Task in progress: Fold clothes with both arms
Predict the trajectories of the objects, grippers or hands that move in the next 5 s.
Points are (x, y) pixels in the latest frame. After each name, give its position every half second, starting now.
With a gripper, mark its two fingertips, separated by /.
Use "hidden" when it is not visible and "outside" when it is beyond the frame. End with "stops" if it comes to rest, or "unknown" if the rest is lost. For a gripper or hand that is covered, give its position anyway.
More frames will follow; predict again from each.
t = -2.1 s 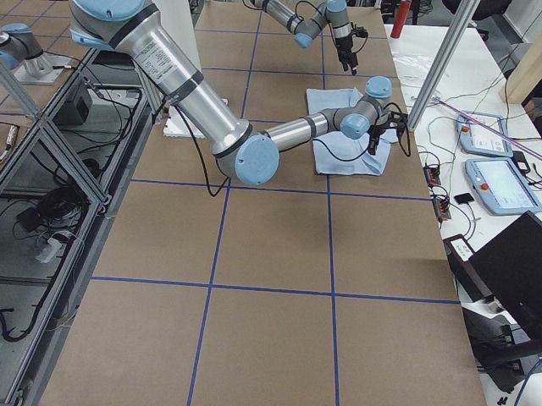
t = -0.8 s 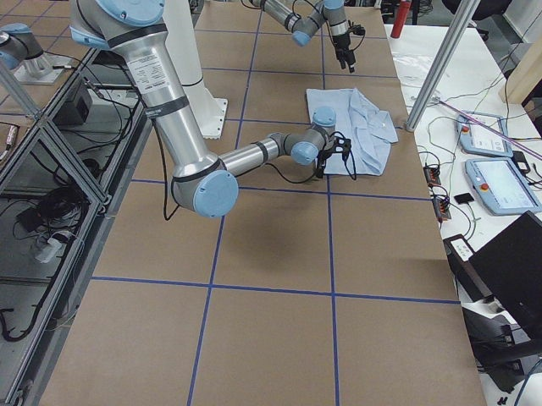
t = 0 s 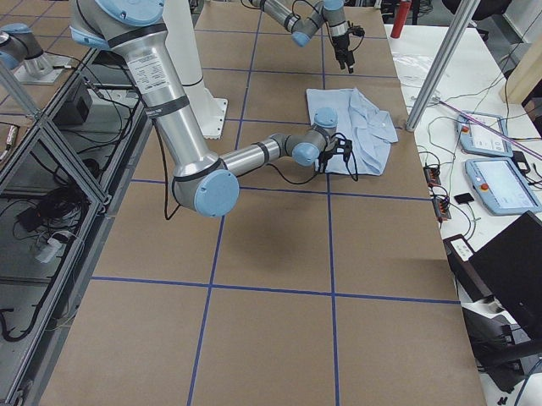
light blue shirt: (348, 133) (330, 143) (313, 153) (297, 159) (283, 161) (268, 163) (268, 163) (268, 163) (268, 163) (271, 158) (273, 154)
robot's left gripper: (343, 70)/(351, 74) (343, 70)/(351, 74) (343, 68)/(351, 71) (341, 69)/(348, 71) (338, 69)/(346, 72) (321, 82)/(328, 85) (297, 100)/(304, 104) (287, 110)/(294, 116) (284, 114)/(290, 120) (286, 117)/(288, 120) (289, 112)/(289, 112)
robot's right gripper: (323, 171)/(322, 173) (313, 171)/(313, 171) (269, 173)/(269, 173) (216, 158)/(216, 158) (197, 148)/(197, 157) (230, 127)/(230, 147) (262, 115)/(261, 137) (270, 114)/(269, 136) (271, 114)/(270, 136) stops

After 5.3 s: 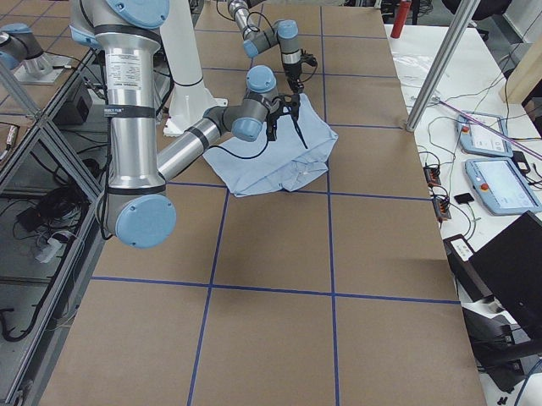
light blue shirt: (275, 151) (295, 138) (311, 129) (315, 129) stops
robot's left gripper: (298, 101)/(298, 101) (325, 90)/(325, 90) (351, 102)/(351, 102) (361, 102)/(361, 102) (364, 95)/(366, 98) (354, 76)/(359, 82) (327, 55)/(331, 59) (313, 55)/(316, 58) (310, 58)/(313, 62) (308, 62)/(311, 66) (307, 63)/(310, 67)
robot's right gripper: (276, 116)/(274, 138) (279, 114)/(278, 135) (281, 114)/(280, 135) (282, 117)/(281, 138) (282, 120)/(281, 141) (286, 119)/(286, 138) (281, 116)/(283, 131) (271, 125)/(276, 136) (268, 130)/(273, 141) (272, 134)/(277, 145) (275, 150)/(281, 160)

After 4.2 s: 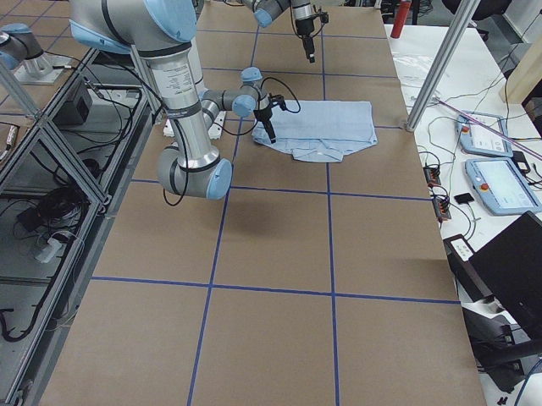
robot's left gripper: (309, 60)/(312, 63) (307, 62)/(310, 66) (306, 64)/(308, 68) (301, 68)/(304, 72) (278, 86)/(281, 91) (260, 95)/(264, 103) (261, 97)/(265, 106) (260, 98)/(263, 106) (257, 100)/(260, 107) stops
robot's right gripper: (269, 132)/(274, 143) (275, 139)/(281, 150) (272, 158)/(278, 169) (272, 152)/(278, 164) (273, 137)/(277, 152) (273, 132)/(277, 147) (274, 128)/(277, 144) stops

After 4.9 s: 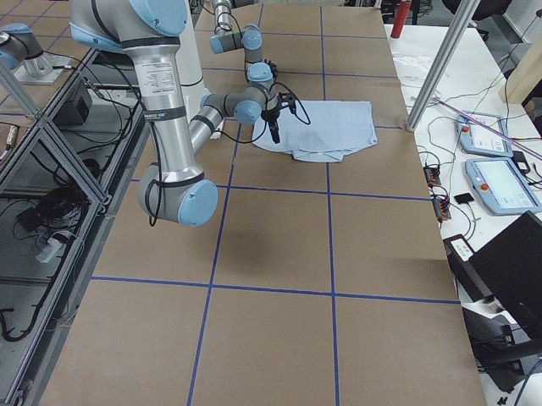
robot's right gripper: (274, 127)/(277, 143) (274, 127)/(278, 142) (274, 127)/(277, 143) (274, 126)/(277, 142) (271, 118)/(269, 134) (267, 119)/(257, 133) (265, 125)/(252, 136) (261, 131)/(249, 141) stops

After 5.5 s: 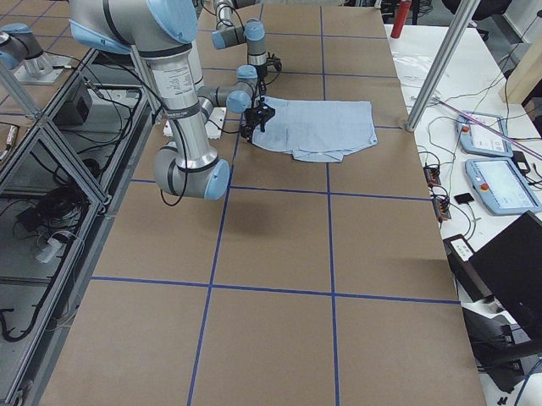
light blue shirt: (316, 129) (316, 129) (316, 129) (316, 129) (316, 129) (315, 128) (314, 126) (300, 123) (287, 120) (290, 122) (293, 123)
robot's left gripper: (262, 101)/(262, 102) (262, 101)/(262, 102) (262, 102)/(262, 102) (263, 102)/(263, 102) (263, 102)/(263, 102) (262, 101)/(262, 101) (258, 92)/(258, 92) (246, 84)/(246, 84) (236, 66)/(236, 66) (249, 69)/(249, 69) (272, 73)/(272, 73)
robot's right gripper: (262, 133)/(250, 143) (262, 133)/(250, 142) (260, 135)/(252, 142) (259, 136)/(253, 141) (256, 137)/(256, 137) (257, 132)/(257, 132) (257, 121)/(256, 121) (249, 108)/(249, 108) (238, 99)/(238, 99) (255, 103)/(254, 104) (276, 106)/(276, 106)

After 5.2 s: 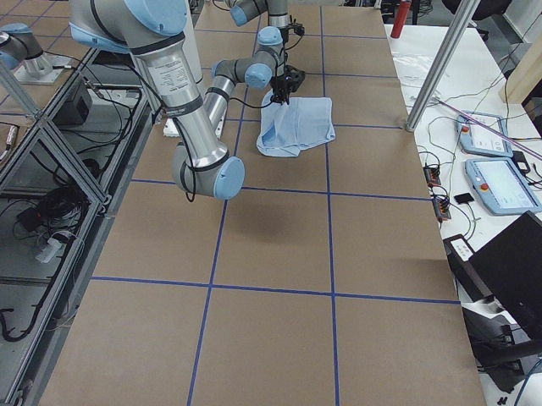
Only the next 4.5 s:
light blue shirt: (294, 124) (298, 122) (300, 122) (302, 122) (304, 123) stops
robot's left gripper: (281, 74)/(281, 74) (299, 74)/(299, 74) (311, 79)/(311, 79) (318, 85)/(318, 85) (321, 86)/(321, 87) (322, 83)/(326, 85) (328, 72)/(336, 76) (336, 55)/(341, 61) (336, 33)/(337, 39) (327, 10)/(324, 19)
robot's right gripper: (284, 105)/(284, 106) (305, 103)/(305, 103) (324, 109)/(324, 109) (329, 113)/(329, 113) (331, 115)/(331, 115) (335, 115)/(334, 117) (343, 105)/(336, 118) (351, 110)/(348, 125) (358, 132)/(361, 150) (348, 154)/(355, 173)

